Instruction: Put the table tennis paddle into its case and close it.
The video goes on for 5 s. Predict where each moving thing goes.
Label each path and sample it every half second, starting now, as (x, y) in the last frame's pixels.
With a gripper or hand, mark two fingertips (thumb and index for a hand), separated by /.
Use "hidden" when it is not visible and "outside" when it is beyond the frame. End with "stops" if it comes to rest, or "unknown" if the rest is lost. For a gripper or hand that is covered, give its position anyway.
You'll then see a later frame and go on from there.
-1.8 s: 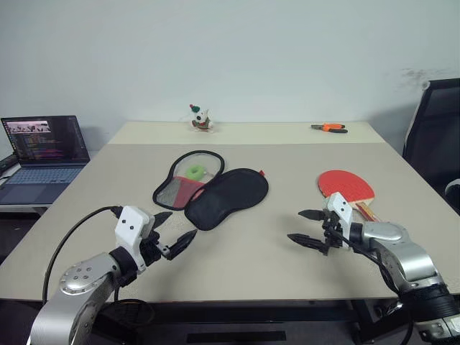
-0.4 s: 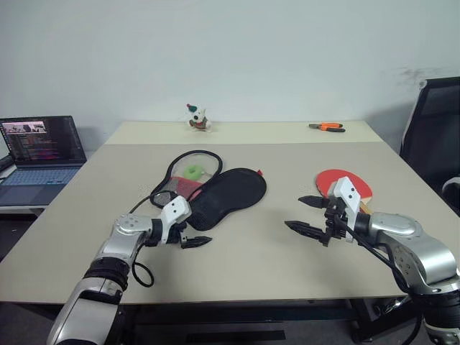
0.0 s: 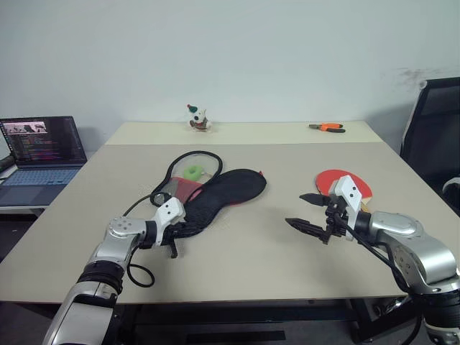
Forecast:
red and black paddle case: (206, 190) (221, 196) (221, 199) (223, 201) (220, 201) (220, 201) (234, 206) (256, 215) (261, 218) stops
green ring zipper pull: (193, 172) (200, 172) (198, 174) (199, 175) (196, 175) (195, 175) (207, 179) (224, 187) (229, 188) stops
left gripper: (201, 228)/(203, 230) (238, 231)/(240, 233) (234, 228)/(239, 239) (204, 219)/(213, 233) (185, 214)/(195, 227) (191, 212)/(200, 225) (204, 210)/(212, 225) (218, 212)/(225, 227) (220, 213)/(226, 228) (225, 213)/(232, 228) (236, 205)/(242, 220)
right gripper: (299, 196)/(285, 219) (300, 208)/(288, 232) (293, 209)/(281, 231) (277, 208)/(263, 226) (261, 209)/(251, 219) (258, 212)/(255, 216) (275, 219)/(274, 221) (302, 227)/(301, 230) (305, 227)/(304, 230) (337, 193)/(319, 209) (358, 198)/(342, 207)

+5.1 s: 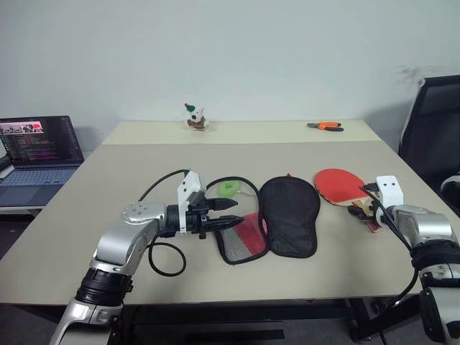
red and black paddle case: (260, 218) (260, 218) (261, 217) (261, 217) (258, 217) (258, 217) (259, 217) (259, 217) (263, 217) (280, 210) (289, 209)
red table tennis paddle: (345, 193) (326, 189) (308, 184) (289, 185) (289, 196) (290, 201) (289, 203) (289, 203) (293, 203) (298, 203) (294, 203)
left gripper: (238, 203)/(244, 218) (229, 204)/(236, 219) (221, 205)/(228, 220) (214, 206)/(222, 221) (215, 206)/(223, 221) (215, 207)/(223, 221) (209, 210)/(216, 223) (206, 220)/(210, 226) (214, 222)/(215, 224) (249, 202)/(251, 205) (270, 190)/(271, 192)
right gripper: (361, 202)/(347, 208) (340, 202)/(330, 207) (320, 203)/(312, 207) (300, 208)/(295, 211) (299, 217)/(294, 220) (300, 221)/(294, 225) (292, 210)/(278, 224) (288, 198)/(273, 219) (299, 200)/(287, 226) (317, 202)/(307, 230) (328, 194)/(314, 215)

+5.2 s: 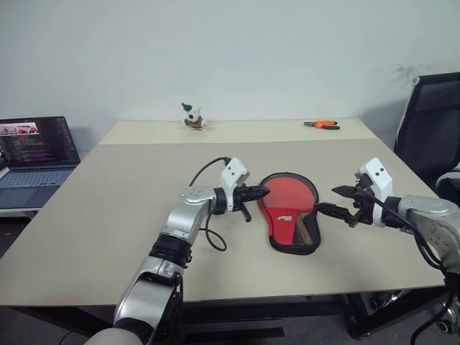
red and black paddle case: (290, 212) (291, 212) (286, 211) (277, 212) (267, 225) (262, 244) (270, 241) (277, 239) (278, 242) (280, 243) (282, 244)
red table tennis paddle: (290, 203) (291, 204) (286, 203) (276, 204) (267, 216) (262, 233) (268, 230) (275, 227) (276, 230) (278, 231) (280, 231)
green ring zipper pull: (227, 188) (230, 188) (226, 188) (219, 190) (218, 192) (223, 196) (226, 196) (229, 196) (231, 196) (234, 196) (236, 196)
left gripper: (270, 190)/(270, 191) (230, 205)/(232, 207) (223, 203)/(224, 206) (219, 213)/(220, 215) (216, 233)/(217, 235) (220, 244)/(221, 246) (220, 244)/(221, 247) (221, 245)/(222, 247) (219, 229)/(225, 234) (215, 207)/(227, 215) (211, 185)/(229, 197)
right gripper: (331, 190)/(313, 206) (329, 207)/(309, 214) (312, 215)/(299, 220) (290, 218)/(287, 222) (276, 233)/(275, 236) (272, 253)/(271, 256) (281, 249)/(279, 252) (290, 244)/(288, 248) (283, 240)/(278, 247) (275, 230)/(265, 242) (267, 220)/(253, 236)

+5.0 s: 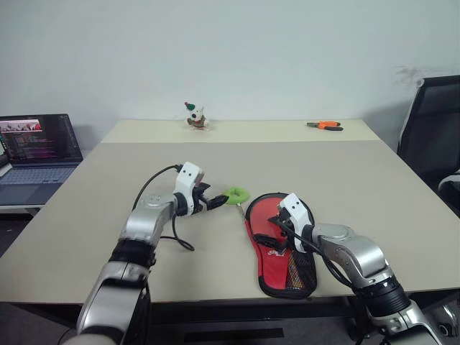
red and black paddle case: (282, 244) (280, 243) (280, 243) (281, 244) (280, 245) (282, 246) (282, 248) (281, 250) (281, 252) (280, 254) (276, 253)
red table tennis paddle: (280, 231) (278, 231) (278, 231) (279, 232) (278, 233) (280, 234) (280, 236) (280, 237) (280, 239) (278, 242) (274, 241)
green ring zipper pull: (236, 196) (235, 195) (236, 194) (239, 182) (251, 179) (265, 185) (260, 183) (269, 183) (289, 193) (289, 208) (287, 212)
white disc with black spots: hidden hidden hidden hidden (12, 144) (36, 145) (60, 139) (75, 145) (85, 165) (62, 185) (16, 180)
left gripper: (211, 185)/(229, 197) (221, 191)/(232, 199) (231, 196)/(235, 201) (234, 184)/(237, 187) (247, 180)/(250, 183) (262, 187)/(264, 190) (258, 185)/(260, 188) (266, 185)/(268, 189) (285, 194)/(286, 198) (285, 207)/(285, 211) (283, 210)/(283, 214)
right gripper: (267, 220)/(253, 236) (269, 219)/(252, 236) (270, 218)/(252, 234) (272, 220)/(255, 236) (277, 233)/(261, 250) (281, 246)/(264, 261) (279, 253)/(262, 269) (277, 256)/(260, 272) (276, 257)/(258, 273) (274, 258)/(256, 273) (270, 255)/(253, 272)
human hand on the left: outside outside outside outside (19, 130)/(29, 137) (44, 133)/(51, 137) (68, 127)/(72, 127) (82, 136)/(87, 134) (92, 161)/(100, 159) (72, 180)/(86, 180) (24, 169)/(47, 176)

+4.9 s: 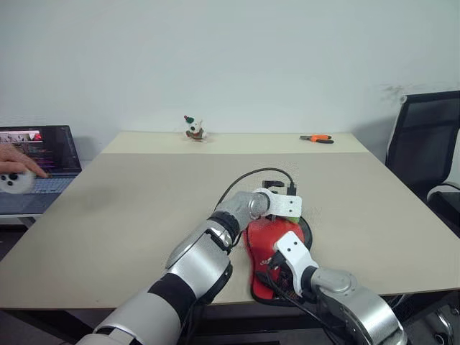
red and black paddle case: (278, 254) (267, 249) (272, 248) (277, 246) (278, 245) (276, 245) (277, 245) (277, 245) (278, 245) stops
red table tennis paddle: (277, 241) (264, 239) (270, 236) (276, 234) (276, 232) (275, 233) (275, 233) (276, 233) (276, 233) stops
green ring zipper pull: (290, 213) (272, 207) (278, 205) (285, 202) (285, 201) (283, 200) (283, 199) (282, 197) (286, 194) (298, 189) (316, 188)
left gripper: (285, 211)/(285, 216) (275, 204)/(276, 208) (254, 201)/(260, 210) (234, 198)/(244, 213) (236, 198)/(248, 220) (255, 205)/(267, 229) (258, 211)/(270, 234) (260, 212)/(271, 235) (264, 213)/(274, 237) (266, 212)/(277, 236) (268, 212)/(280, 235)
right gripper: (272, 256)/(254, 272) (262, 252)/(247, 268) (272, 234)/(256, 250) (281, 216)/(266, 233) (296, 204)/(281, 223) (297, 196)/(282, 215) (285, 191)/(273, 209) (278, 195)/(271, 207) (283, 195)/(281, 199) (295, 190)/(292, 194) (315, 188)/(312, 193)

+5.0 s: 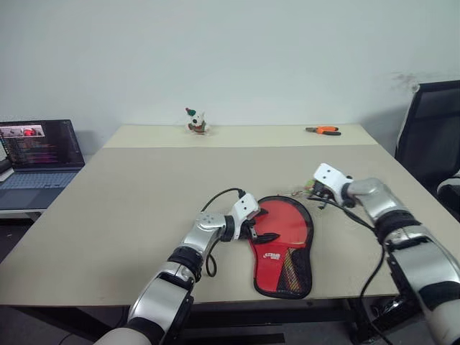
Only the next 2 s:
green ring zipper pull: (316, 188) (333, 231) (336, 292) (317, 323) hidden
left gripper: (268, 212)/(280, 235) (270, 211)/(283, 233) (273, 209)/(287, 231) stops
right gripper: (315, 188)/(312, 193) (333, 234)/(330, 239) (338, 295)/(334, 303) (317, 323)/(310, 334) (306, 295)/(303, 318)

